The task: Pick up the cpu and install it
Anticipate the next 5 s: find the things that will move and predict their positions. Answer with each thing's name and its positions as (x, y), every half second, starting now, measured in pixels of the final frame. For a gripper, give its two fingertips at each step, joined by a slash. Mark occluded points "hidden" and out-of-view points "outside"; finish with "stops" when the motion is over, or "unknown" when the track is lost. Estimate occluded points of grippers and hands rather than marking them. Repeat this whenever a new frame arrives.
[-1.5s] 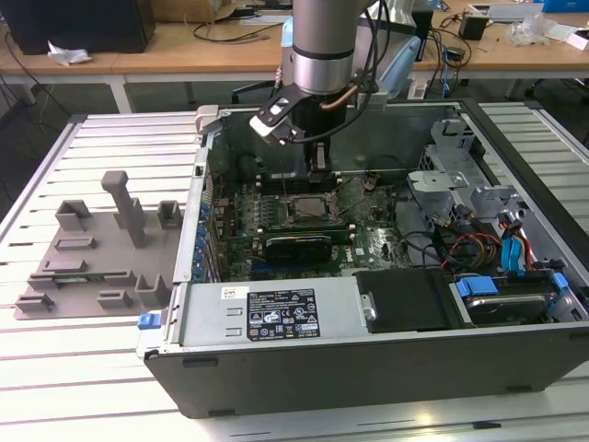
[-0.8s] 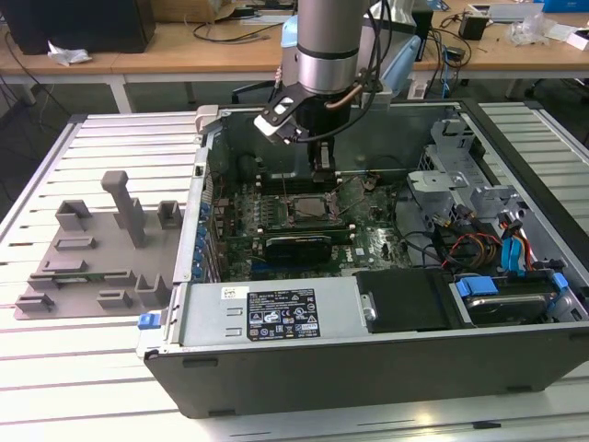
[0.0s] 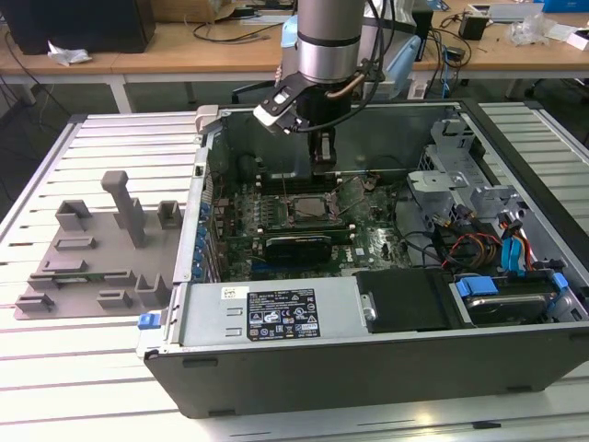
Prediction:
gripper: (318, 184)/(318, 184) (319, 184)/(319, 184) (332, 184)/(332, 183) (340, 183)/(340, 183) (355, 183)/(355, 183) (368, 183)/(368, 182) (374, 185)/(374, 185) (374, 189)/(374, 189) (373, 191)/(373, 191) (369, 191)/(369, 191) (361, 191)/(361, 191)

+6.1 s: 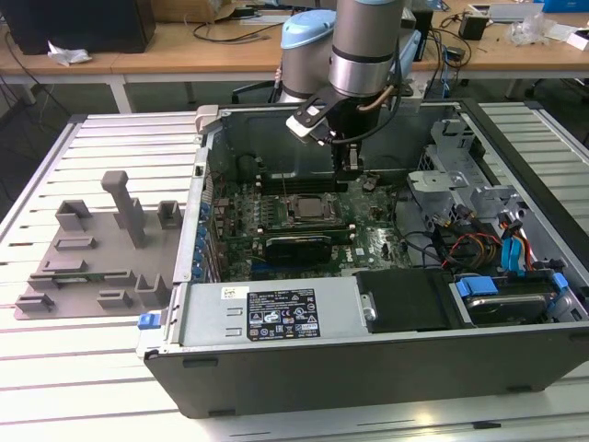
gripper: (340, 192)/(340, 192) (339, 192)/(339, 192) (338, 192)/(338, 192) (331, 192)/(331, 192) (325, 194)/(325, 194) (321, 197)/(321, 197) stops

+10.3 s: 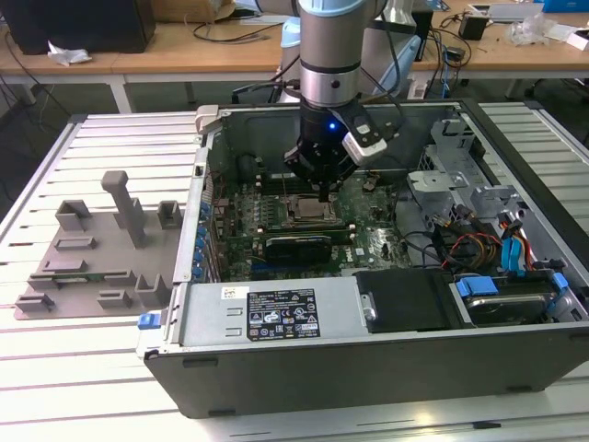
gripper: (323, 201)/(323, 201) (319, 203)/(319, 203) (316, 204)/(316, 204) (310, 205)/(310, 205) (305, 208)/(305, 208) (299, 210)/(299, 210) stops

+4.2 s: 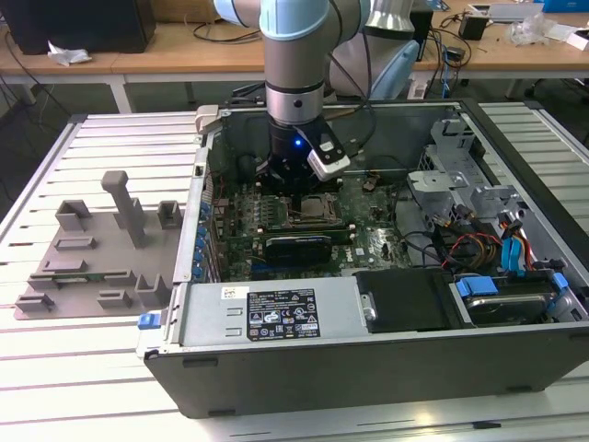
gripper: (297, 211)/(297, 211) (297, 211)/(297, 211) (297, 211)/(297, 211) (297, 209)/(297, 209) (298, 204)/(297, 204) (298, 199)/(297, 199) (298, 199)/(297, 199) (311, 198)/(310, 198) (315, 198)/(315, 198) (316, 193)/(316, 193) (316, 189)/(316, 189)

